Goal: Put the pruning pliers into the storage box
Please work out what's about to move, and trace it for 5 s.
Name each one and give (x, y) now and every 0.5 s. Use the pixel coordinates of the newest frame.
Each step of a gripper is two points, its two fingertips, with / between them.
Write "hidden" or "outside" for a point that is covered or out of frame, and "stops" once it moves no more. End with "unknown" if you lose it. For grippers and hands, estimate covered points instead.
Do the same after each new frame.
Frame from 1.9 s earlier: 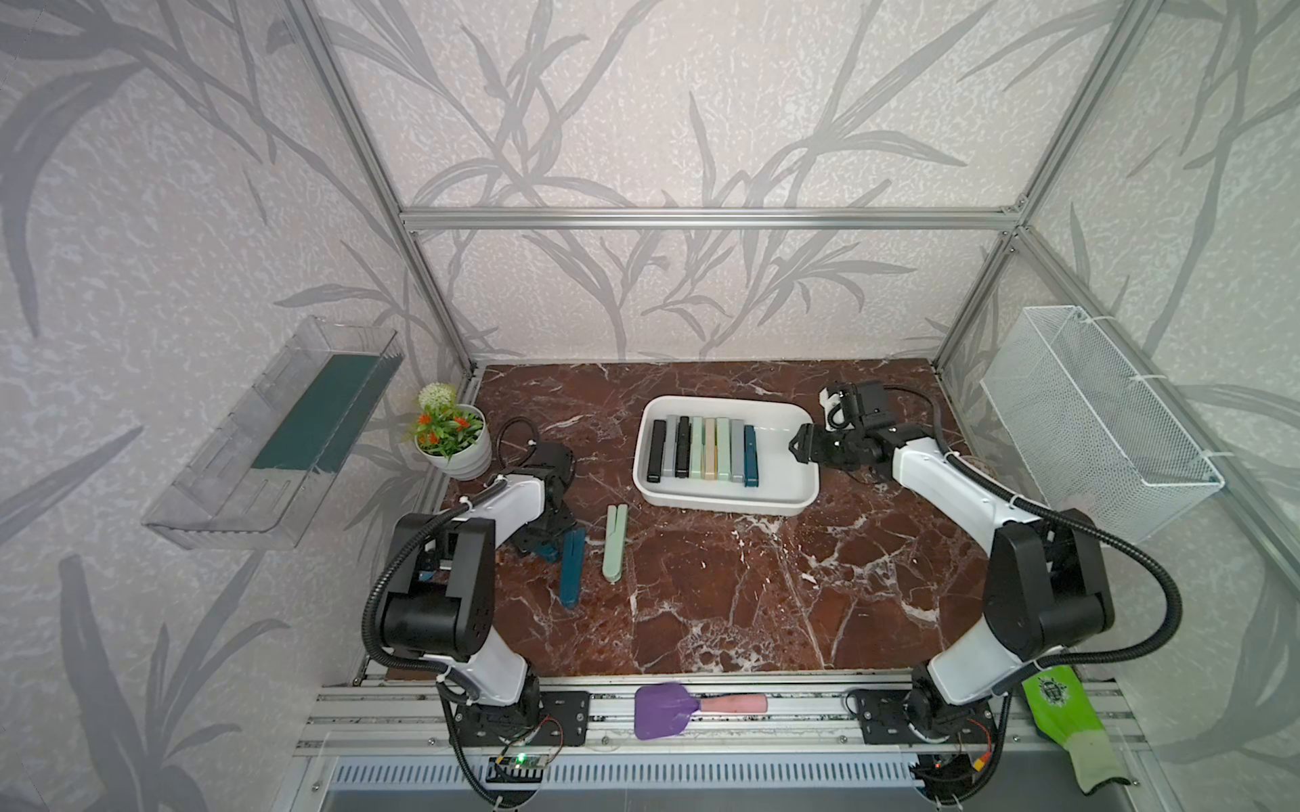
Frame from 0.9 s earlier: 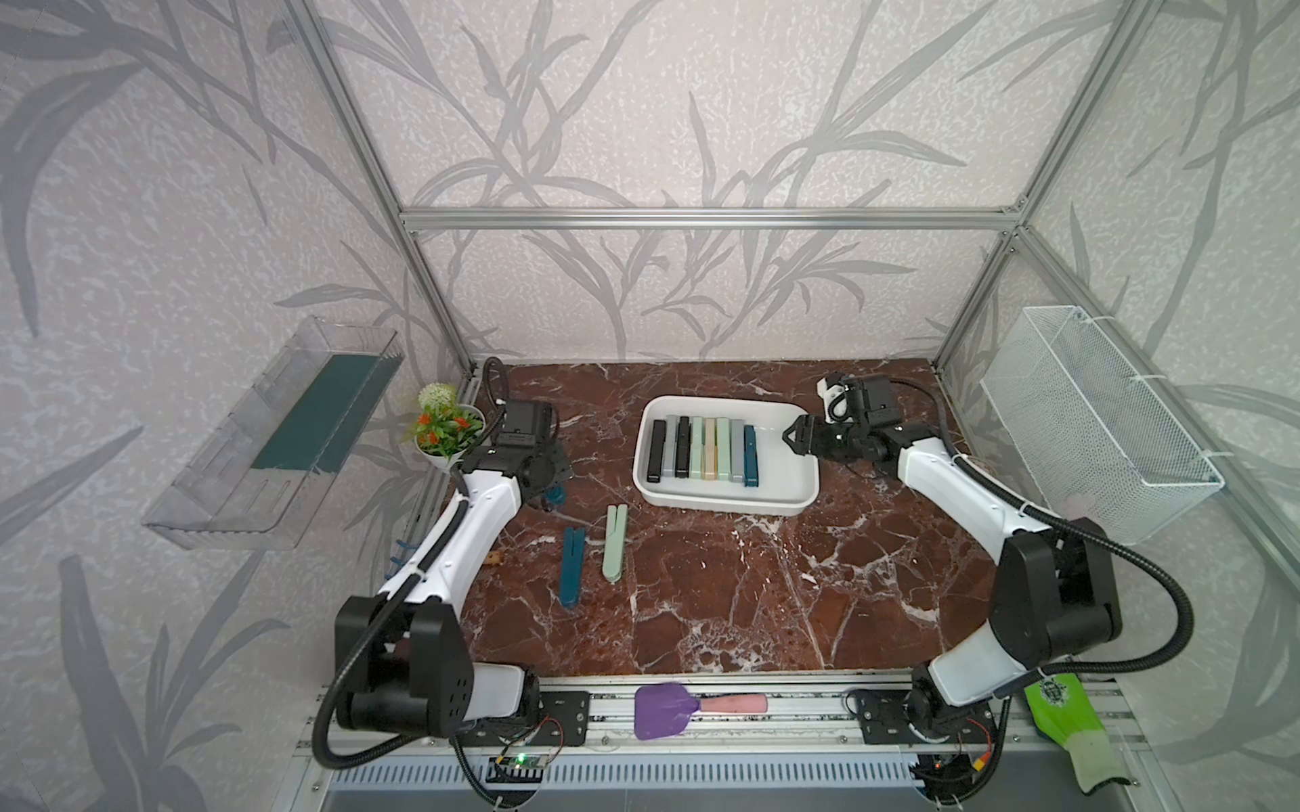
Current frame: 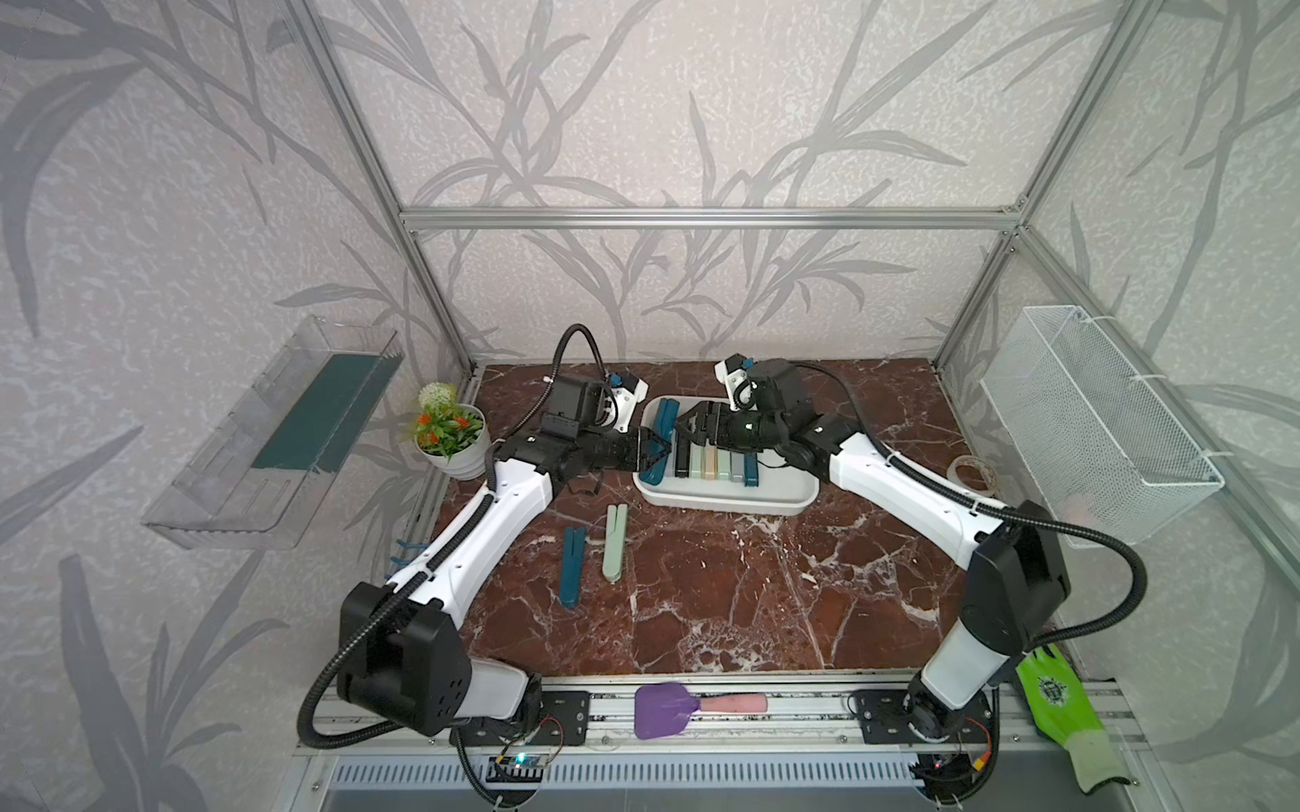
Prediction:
teal pruning pliers: (660, 441) (666, 449) (675, 446) (719, 434) (767, 448) stops
robot's left gripper: (658, 448)/(669, 448) (667, 455)/(678, 456) (663, 454)/(678, 456) (639, 445)/(678, 450) (597, 445)/(640, 445) (592, 453)/(634, 453) stops
robot's right gripper: (674, 423)/(698, 429) (655, 431)/(677, 436) (658, 430)/(667, 433) (692, 419)/(703, 421) (764, 426)/(775, 426) (766, 441)/(777, 441) (758, 435)/(768, 436) (753, 435)/(766, 437) (751, 432)/(768, 435) (765, 424)/(781, 427) (783, 463)/(794, 464)

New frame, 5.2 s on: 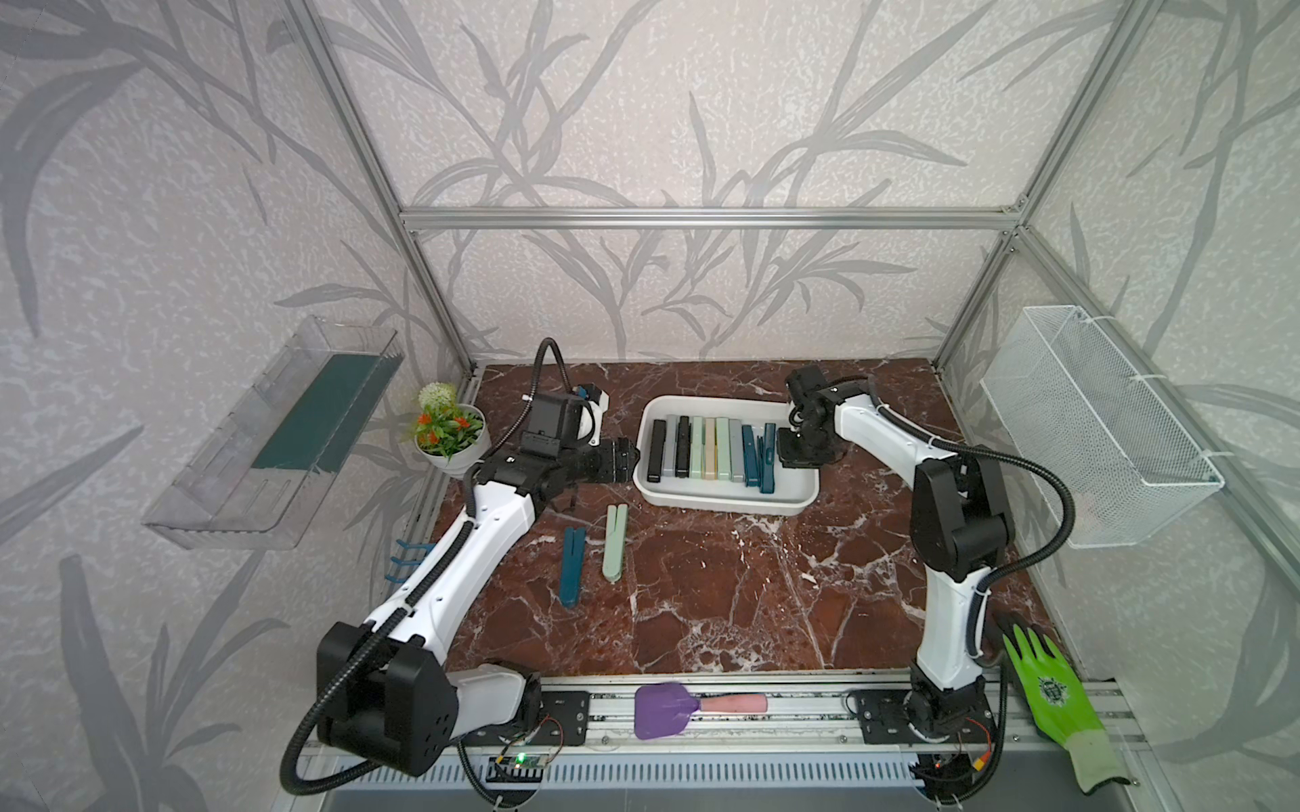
robot's left gripper: (601, 455)/(639, 456) (601, 455)/(639, 456) (602, 455)/(640, 456) (606, 456)/(642, 457) (605, 456)/(642, 457) (605, 457)/(642, 458) (606, 459)/(642, 460) (606, 459)/(642, 460) (605, 459)/(641, 460) (599, 464)/(636, 464) (589, 508)/(629, 509)
robot's right gripper: (780, 463)/(791, 463) (770, 461)/(781, 461) (777, 442)/(788, 443) (771, 433)/(779, 433) (758, 438)/(765, 438) (755, 443)/(761, 444) (754, 441)/(760, 441) (752, 439)/(757, 439) (751, 437)/(758, 438) (755, 418)/(768, 420) (781, 428)/(799, 430)

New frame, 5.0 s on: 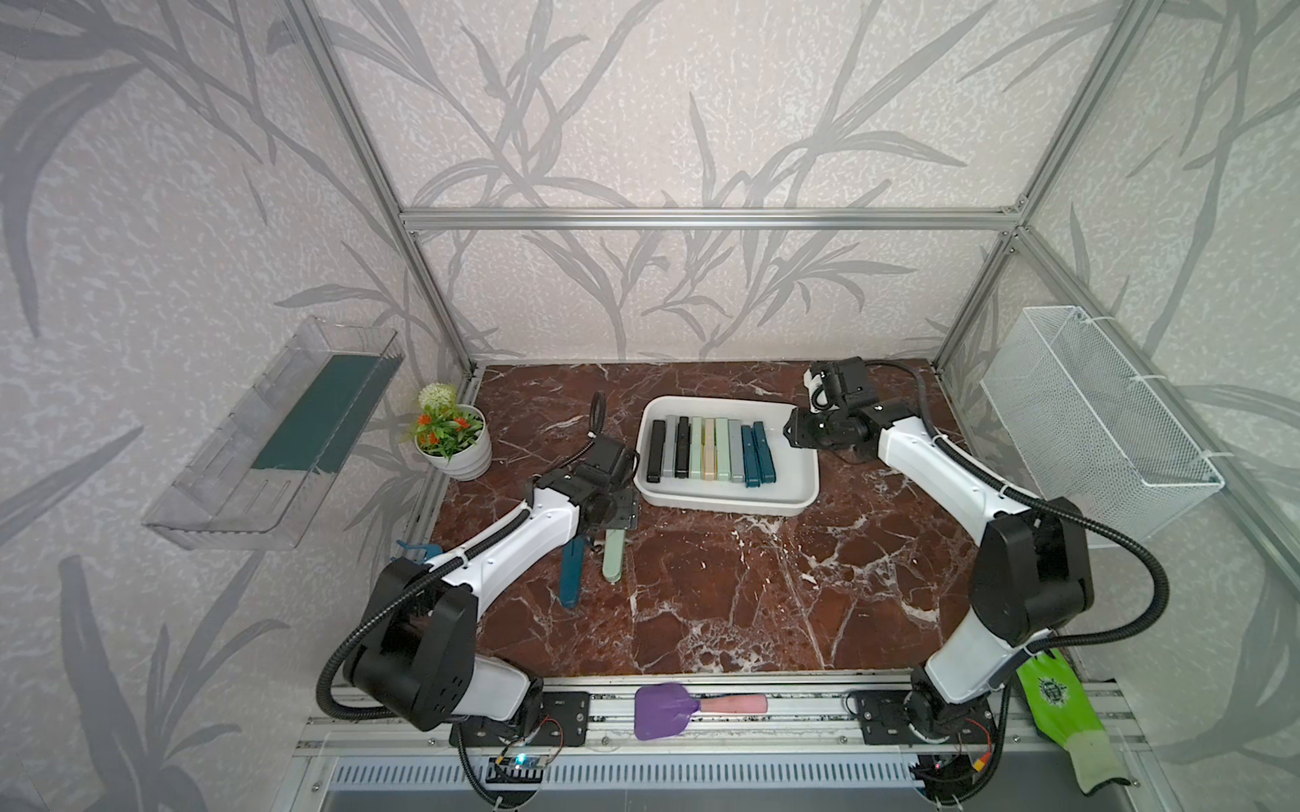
light green pruning pliers: (613, 542) (613, 542) (613, 542) (613, 542) (622, 530) (632, 515) (642, 499) (645, 485) (646, 482) (640, 487) (631, 494)
robot's left gripper: (588, 511)/(628, 512) (552, 512)/(591, 500) (519, 511)/(556, 492) (521, 509)/(557, 489) (525, 509)/(559, 490) (555, 501)/(586, 484) (587, 482)/(612, 464) (614, 476)/(639, 461) (619, 471)/(642, 457) stops
robot's right gripper: (781, 429)/(799, 431) (683, 497)/(709, 491) (611, 548)/(645, 537) (591, 567)/(625, 554) (620, 568)/(635, 562) (651, 539)/(664, 536) (650, 522)/(660, 519) (650, 499)/(657, 497) (647, 504)/(655, 502) (643, 509)/(650, 506) (638, 501)/(658, 491)

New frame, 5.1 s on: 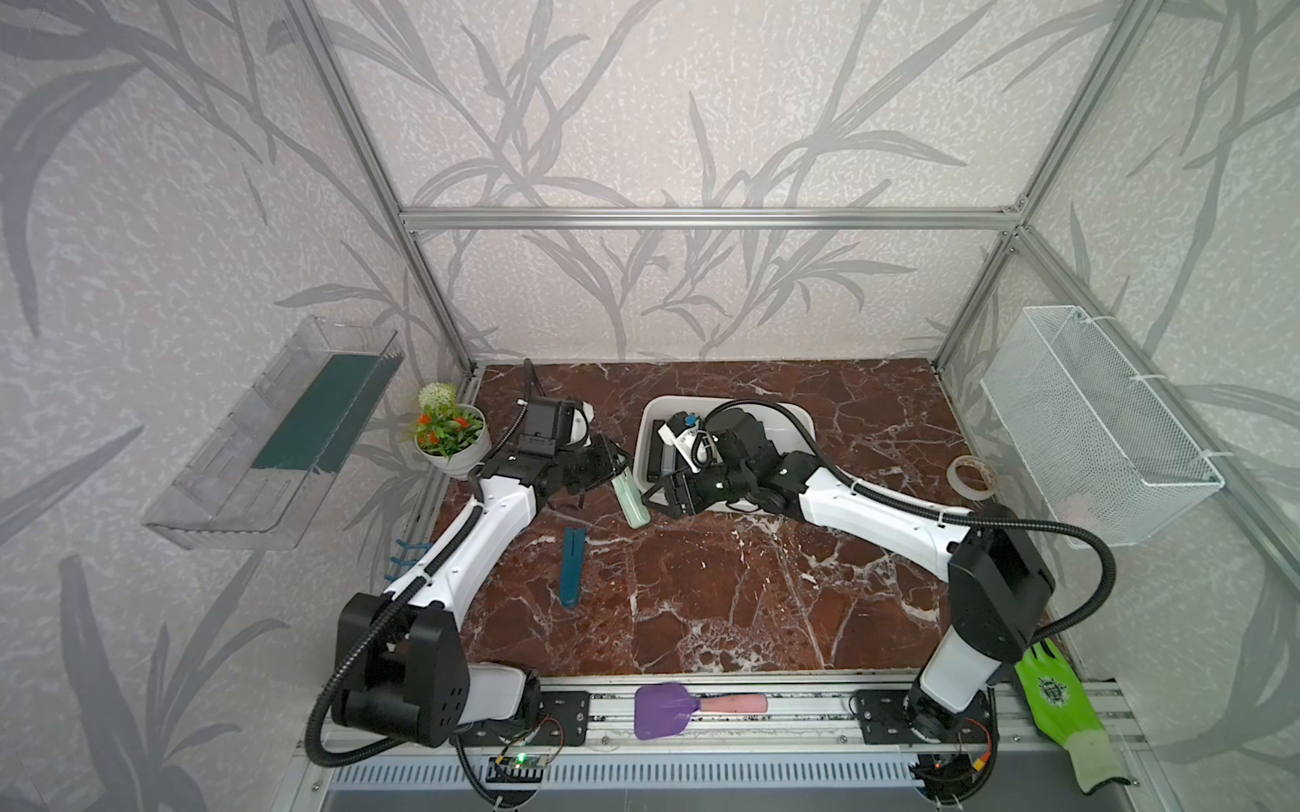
light green pruning pliers: (630, 495) (629, 494) (624, 487) (629, 483) (633, 477) (705, 442) (785, 436) (785, 450) stops
robot's left gripper: (619, 464)/(629, 458) (622, 468)/(633, 461) (623, 466)/(634, 458) (626, 463)/(636, 454) (616, 468)/(642, 447) (549, 450)/(578, 426) (537, 453)/(568, 435) (534, 460)/(566, 444) stops
robot's right gripper: (641, 503)/(662, 491) (616, 526)/(641, 495) (622, 496)/(642, 475) (639, 490)/(652, 479) (641, 489)/(652, 479) (701, 465)/(713, 459) (800, 453)/(813, 452) (779, 459)/(791, 458) (779, 462)/(791, 461) stops

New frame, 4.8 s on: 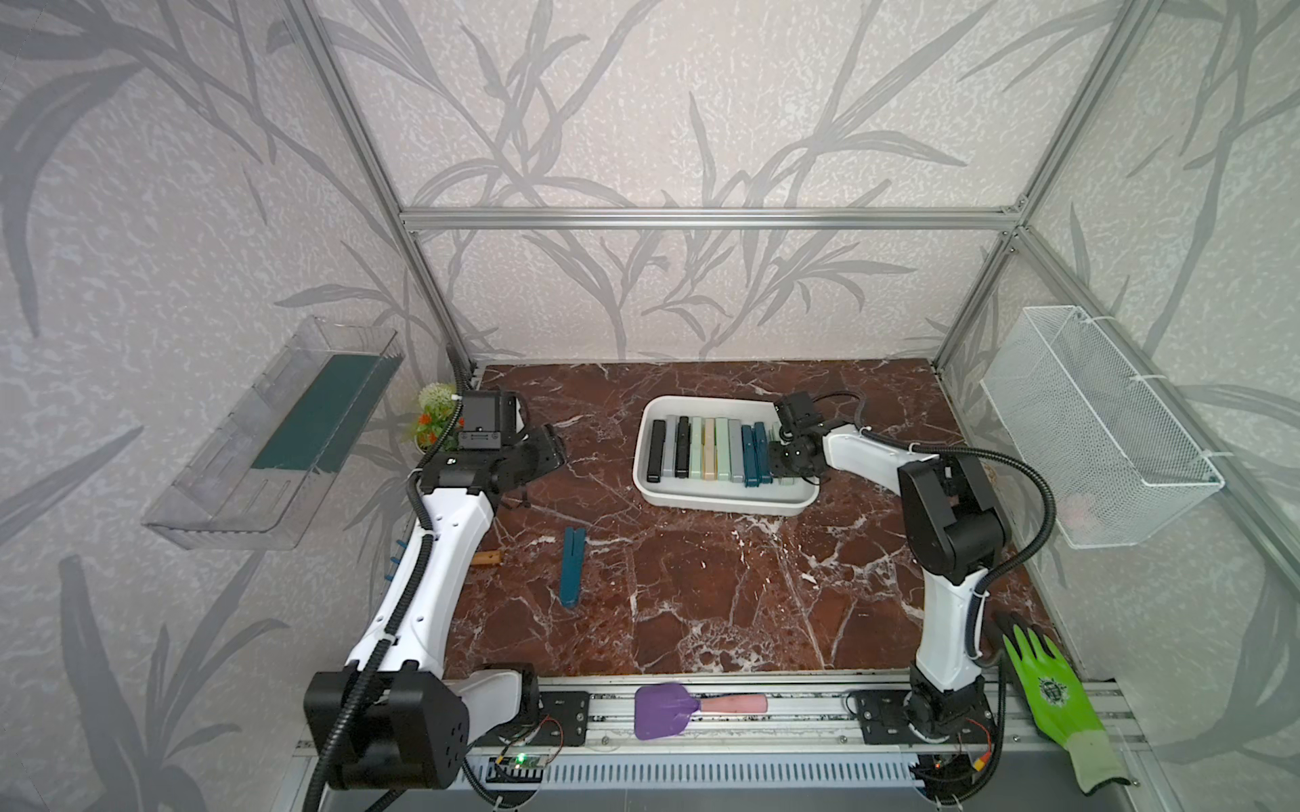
teal pruning pliers: (571, 566) (571, 566) (571, 566) (571, 566) (571, 566) (576, 571) (582, 574) (633, 510) (656, 506) stops
robot's left gripper: (530, 460)/(563, 445) (531, 461)/(564, 445) (526, 520)/(561, 501) (545, 558)/(580, 539) (553, 583)/(586, 565) (567, 588)/(590, 577) (576, 579)/(591, 572) (608, 518)/(629, 511) (623, 502)/(648, 498) (580, 482)/(609, 472) (577, 474)/(605, 464)
robot's right gripper: (772, 463)/(788, 464) (772, 455)/(792, 455) (789, 412)/(811, 414) (780, 436)/(802, 437) (775, 437)/(798, 438) (776, 437)/(798, 439) (775, 438)/(797, 440) (718, 449)/(739, 452) (699, 455)/(718, 457) (686, 474)/(719, 450) (660, 517)/(680, 480)

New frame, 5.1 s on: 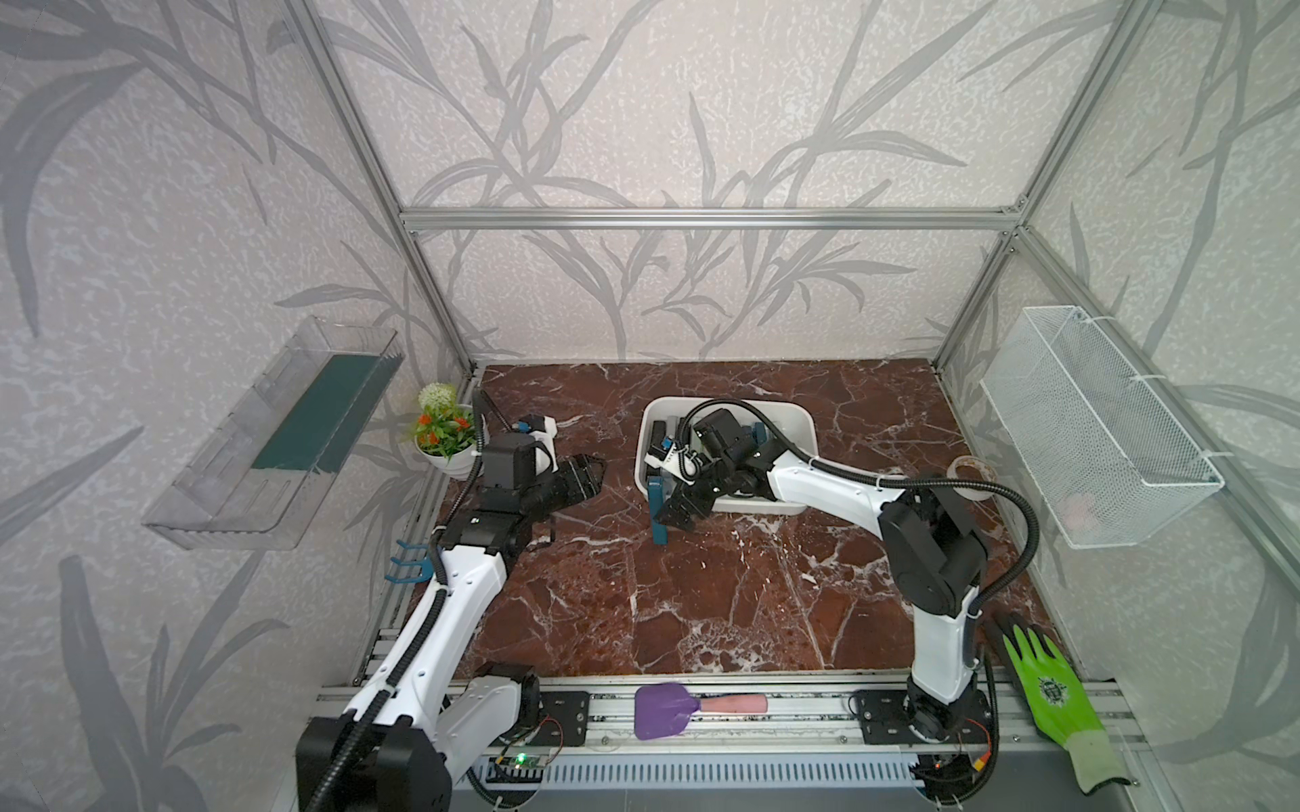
robot's left gripper: (578, 474)/(605, 464) (580, 475)/(607, 465) (583, 477)/(609, 467) (584, 477)/(610, 467) (590, 473)/(616, 464) (594, 472)/(620, 466) (597, 478)/(624, 472) (620, 492)/(649, 488) (636, 503)/(670, 510) (655, 493)/(667, 496) (653, 454)/(665, 457)
robot's right gripper: (653, 520)/(670, 482) (639, 511)/(653, 477) (631, 498)/(646, 466) (630, 484)/(639, 467) (645, 468)/(655, 456) (648, 464)/(657, 452) (635, 478)/(647, 461) (670, 491)/(695, 463) (742, 457)/(773, 444) (744, 456)/(772, 445) (736, 464)/(769, 446)

